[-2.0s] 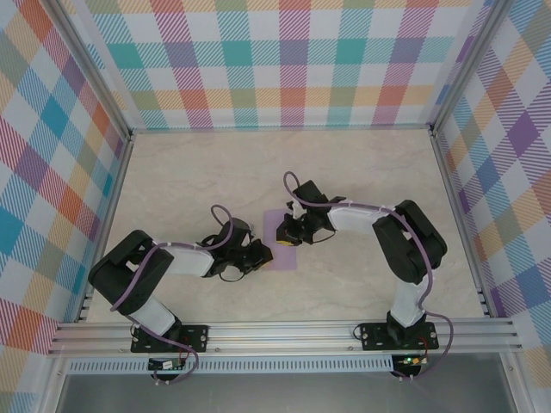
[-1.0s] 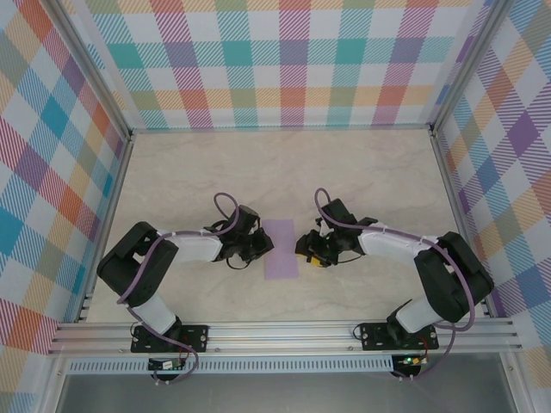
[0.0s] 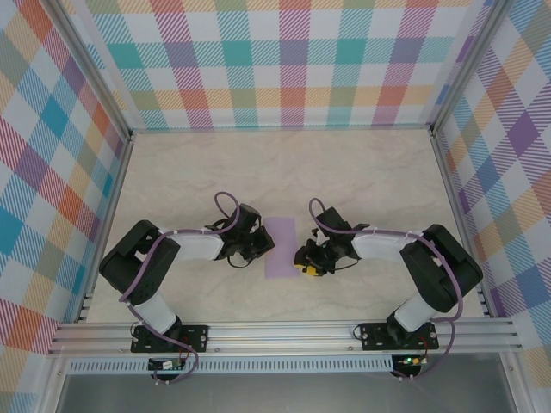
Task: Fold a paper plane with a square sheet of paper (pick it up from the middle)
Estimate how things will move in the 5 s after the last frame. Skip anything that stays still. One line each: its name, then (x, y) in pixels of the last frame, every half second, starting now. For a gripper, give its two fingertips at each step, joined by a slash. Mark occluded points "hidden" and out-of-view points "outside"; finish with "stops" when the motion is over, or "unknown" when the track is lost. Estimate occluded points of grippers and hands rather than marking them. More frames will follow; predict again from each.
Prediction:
robot's left gripper: (271, 247)/(272, 247) (271, 247)/(272, 247) (272, 247)/(273, 246) (273, 246)/(274, 245) (273, 246)/(274, 245) (273, 246)/(274, 245) (270, 234)/(271, 234) stops
robot's right gripper: (295, 266)/(303, 271) (291, 270)/(298, 274) (288, 261)/(295, 265) (287, 257)/(293, 260) (295, 266)/(296, 267) (283, 250)/(283, 250) (277, 253)/(277, 253) stops

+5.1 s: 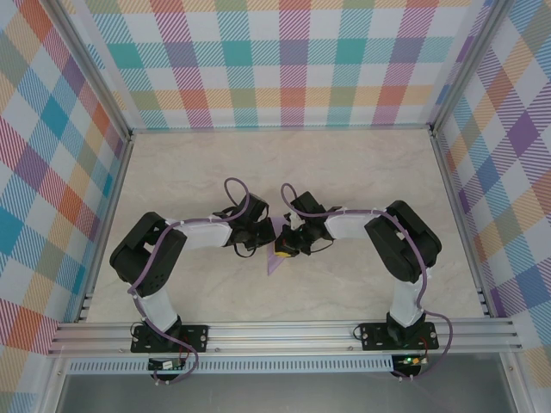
robot's left gripper: (271, 237)/(272, 237) (269, 232)/(270, 232) (271, 233)/(271, 233) (271, 233)/(271, 233) (268, 234)/(269, 234) (252, 234)/(254, 233) (254, 250)/(256, 249) (272, 265)/(273, 264) (276, 261)/(277, 261) (275, 265)/(276, 264) (273, 265)/(274, 265)

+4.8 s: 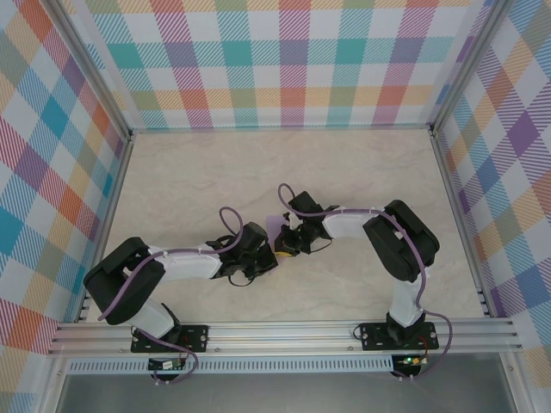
robot's right gripper: (275, 252)/(277, 252) (275, 252)/(277, 252) (275, 247)/(277, 247) (281, 257)/(282, 257) (282, 257)/(282, 257) (282, 257)/(282, 257) (282, 257)/(283, 257) (282, 257)/(282, 257) (278, 256)/(278, 256) (282, 255)/(282, 255) (306, 234)/(306, 234)

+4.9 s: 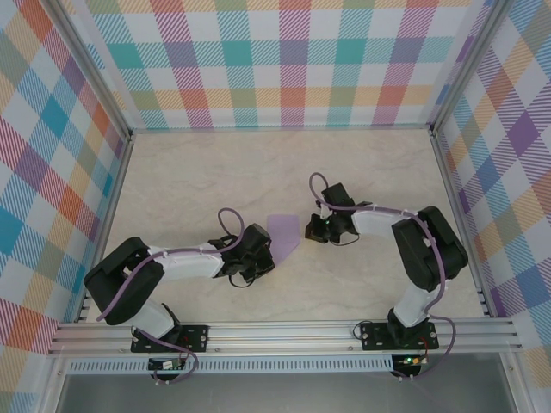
robot's left gripper: (270, 268)/(270, 268) (259, 268)/(259, 268) (258, 262)/(258, 262) (266, 258)/(266, 258) (265, 261)/(265, 261) (259, 264)/(259, 264) (246, 268)/(246, 268) (234, 266)/(234, 266) (250, 251)/(256, 249) (257, 246)/(262, 244) (265, 252)/(266, 252)
robot's right gripper: (305, 237)/(306, 237) (279, 250)/(279, 250) (279, 254)/(279, 254) (279, 254)/(279, 254) (279, 254)/(279, 254) (278, 255)/(278, 255) (278, 255)/(278, 255) (277, 253)/(278, 253) (281, 236)/(295, 241) (288, 239)/(304, 246) (288, 241)/(306, 250)

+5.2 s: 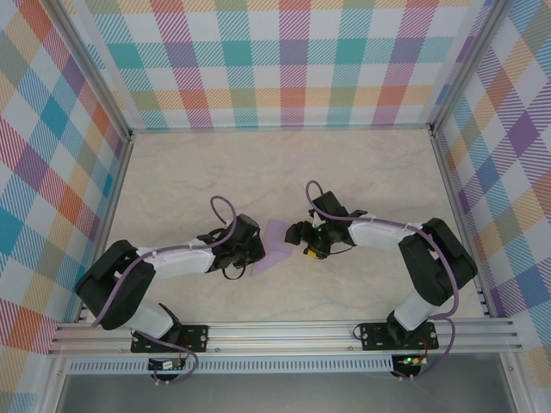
robot's left gripper: (260, 252)/(261, 251) (260, 253)/(260, 253) (258, 253)/(258, 253) (263, 248)/(265, 247) (265, 254)/(267, 254) (259, 256)/(260, 256) (260, 256)/(260, 256) (259, 256)/(260, 256) (254, 253)/(259, 251) (249, 251)/(260, 248) (243, 243)/(264, 239)
robot's right gripper: (287, 242)/(304, 251) (284, 242)/(297, 252) (284, 249)/(296, 257) (284, 249)/(294, 257) (283, 249)/(293, 257) (282, 249)/(292, 257) (280, 248)/(289, 255) (279, 246)/(286, 252) (276, 247)/(280, 252) (278, 252)/(279, 253) (286, 245)/(286, 245)

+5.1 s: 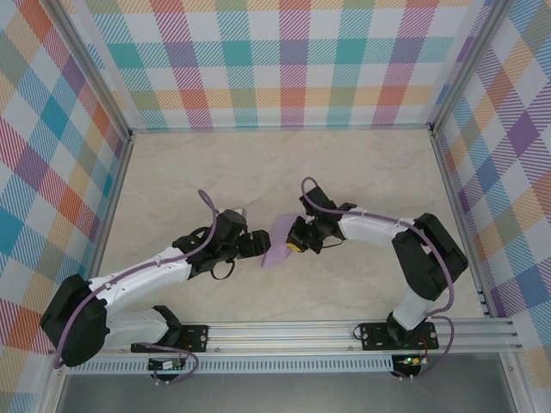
purple sheet of paper: (283, 237) (287, 234) (288, 239) (287, 245) (290, 244) (292, 243) (292, 243) (293, 243) stops
robot's left gripper: (245, 244)/(266, 241) (245, 243)/(267, 241) (240, 240)/(269, 239) (253, 241)/(278, 249) (267, 241)/(282, 253) (273, 245)/(278, 249) (273, 246)/(280, 252) (277, 251)/(279, 253) (283, 257)/(284, 258) (286, 260)/(287, 260) (284, 261)/(286, 262)
robot's right gripper: (289, 245)/(289, 245) (293, 223)/(293, 223) (292, 226)/(293, 226) (286, 235)/(287, 235) (287, 234)/(288, 235) (284, 233)/(291, 240) (286, 237)/(288, 239) (285, 233)/(293, 241) (295, 227)/(310, 239) (299, 236)/(312, 243) (293, 242)/(303, 247)

